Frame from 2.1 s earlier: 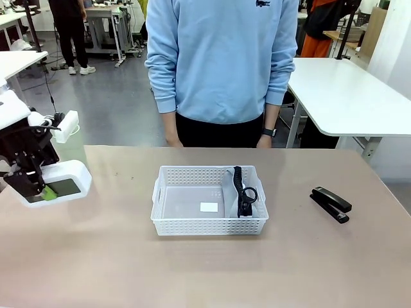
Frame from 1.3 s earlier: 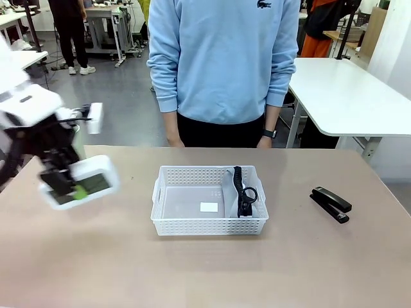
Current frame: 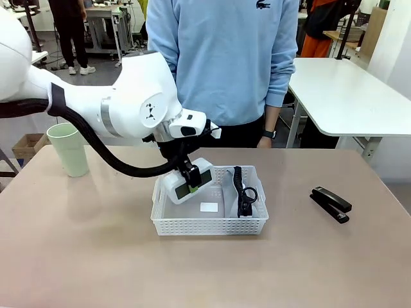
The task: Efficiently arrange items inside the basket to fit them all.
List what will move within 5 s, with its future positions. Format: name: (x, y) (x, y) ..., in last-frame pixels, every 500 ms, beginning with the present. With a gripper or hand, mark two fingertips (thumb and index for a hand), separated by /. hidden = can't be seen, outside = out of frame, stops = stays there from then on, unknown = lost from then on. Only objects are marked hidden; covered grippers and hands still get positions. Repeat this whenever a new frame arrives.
white digital alarm clock: (189, 181) (189, 191) (190, 195) (190, 199) (191, 200) (191, 200) (191, 200) (191, 200) (192, 203) (196, 214) (196, 216)
left gripper: (195, 191)/(187, 173) (195, 202)/(187, 183) (195, 206)/(188, 187) (195, 209)/(188, 189) (198, 209)/(185, 186) (187, 195)/(174, 173) (132, 162)/(133, 150) outside outside outside outside
hand on the left: (184, 156)/(180, 166) (182, 156)/(178, 166) (180, 156)/(176, 166) (179, 156)/(175, 166) (179, 156)/(175, 166) (179, 156)/(175, 165) (179, 151)/(176, 160) (182, 145)/(182, 155) (179, 192)/(184, 206) (178, 203)/(184, 217) (175, 171)/(177, 179)
hand on the right: (256, 157)/(259, 166) (254, 157)/(257, 166) (252, 156)/(255, 166) (251, 157)/(254, 166) (251, 157)/(254, 167) (251, 157)/(254, 167) (247, 149)/(250, 158) (231, 134)/(232, 142) (206, 189)/(204, 203) (209, 203)/(211, 216) (219, 171)/(224, 179)

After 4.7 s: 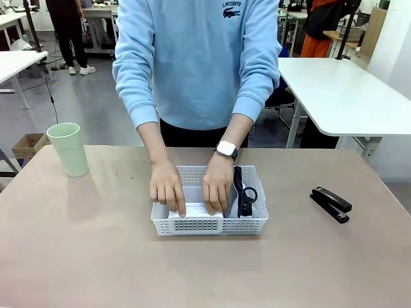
right gripper: outside outside outside outside (329, 189)/(368, 189) (328, 193)/(364, 191) (325, 199)/(357, 194) (322, 205)/(350, 198) (320, 209)/(345, 200) (319, 212)/(343, 202) (320, 213)/(339, 204)
hand on the left: (178, 203)/(183, 216) (174, 149)/(172, 154) (169, 133)/(165, 136) (164, 142)/(160, 148) (159, 152)/(155, 160) (163, 155)/(159, 164) (174, 155)/(170, 164) (185, 155)/(181, 164) (187, 155)/(183, 164) (184, 155)/(179, 164) (180, 155)/(176, 165)
hand on the right: (208, 203)/(212, 214) (227, 150)/(232, 155) (235, 134)/(241, 138) (237, 143)/(242, 149) (238, 152)/(242, 160) (242, 155)/(246, 165) (247, 156)/(251, 165) (253, 156)/(256, 165) (254, 156)/(257, 166) (252, 157)/(256, 167) (250, 157)/(253, 167)

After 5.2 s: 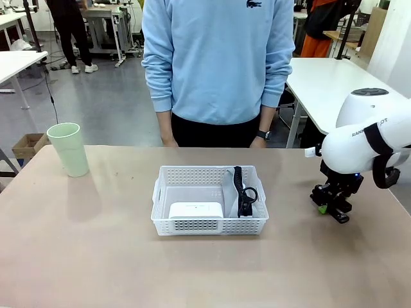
black stapler: (331, 204) (333, 203) (340, 202) (368, 199) (374, 194) (334, 161) (238, 157) (202, 176) (199, 180) (198, 187) (200, 191)
right gripper: (322, 213)/(337, 205) (325, 210)/(335, 205) (331, 209)/(341, 204) (357, 204)/(369, 199) (362, 199)/(374, 194) (324, 167)/(335, 162) (234, 168)/(241, 161) (199, 185)/(204, 178) (196, 189)/(200, 182) (196, 196)/(200, 188) (197, 200)/(201, 192)

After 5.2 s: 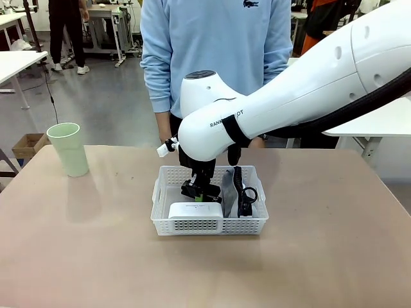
black stapler: (201, 193) (200, 194) (200, 194) (200, 194) (200, 194) (200, 194) (199, 199) (198, 205) stops
right gripper: (198, 202)/(202, 194) (195, 203)/(205, 189) (195, 202)/(206, 187) (222, 167)/(234, 155) (316, 170)/(316, 166) (374, 183)/(362, 193) (388, 183)/(371, 199) stops
hand on the left: (177, 155)/(173, 165) (177, 155)/(172, 165) (177, 155)/(172, 165) (177, 155)/(172, 165) (184, 146)/(180, 153) (189, 163)/(185, 173) (185, 188)/(181, 198) (181, 194)/(179, 204) (177, 163)/(175, 169) (165, 149)/(162, 156) (158, 155)/(154, 164)
hand on the right: (247, 158)/(251, 167) (247, 158)/(250, 167) (247, 158)/(250, 167) (246, 158)/(250, 167) (236, 140)/(240, 147) (218, 162)/(218, 171) (210, 190)/(210, 200) (210, 194)/(211, 204) (212, 162)/(218, 167) (228, 150)/(234, 156) (237, 156)/(241, 165)

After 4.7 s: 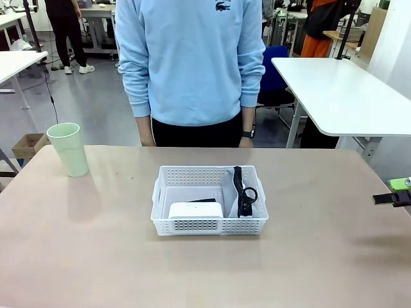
left gripper: outside outside outside (10, 156)/(11, 134) (20, 160)/(19, 139) (30, 163)/(27, 144) (43, 165)/(40, 147) (56, 167)/(52, 150) (63, 167)/(59, 150) (69, 167)/(65, 150) (76, 167)/(70, 150)
hand on the left: (158, 155)/(154, 164) (158, 155)/(154, 164) (158, 155)/(154, 164) (161, 155)/(157, 164) (169, 155)/(165, 164) (177, 155)/(173, 164) (178, 153)/(174, 162) (179, 151)/(175, 160) stops
hand on the right: (238, 157)/(241, 166) (236, 156)/(240, 165) (235, 155)/(239, 164) (237, 155)/(240, 164) (242, 155)/(246, 164) (247, 156)/(251, 165) stops

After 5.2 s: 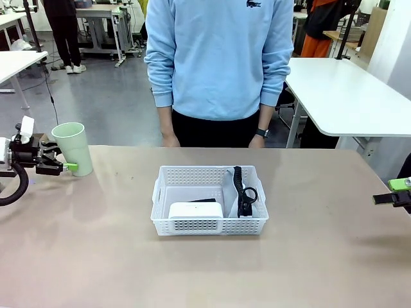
light green plastic cup: (73, 148) (75, 149) (75, 149) (75, 149) (75, 148) (53, 136) (11, 143) (13, 145) (54, 157) (91, 158) (128, 160)
left gripper: (77, 167)/(71, 151) (80, 162)/(73, 147) (81, 158)/(73, 144) (82, 156)/(76, 146) (82, 155)/(75, 146) (60, 145)/(55, 134) (12, 158)/(10, 144) (14, 160)/(12, 146) (61, 175)/(57, 157) (96, 177)/(92, 158) (132, 180)/(128, 158)

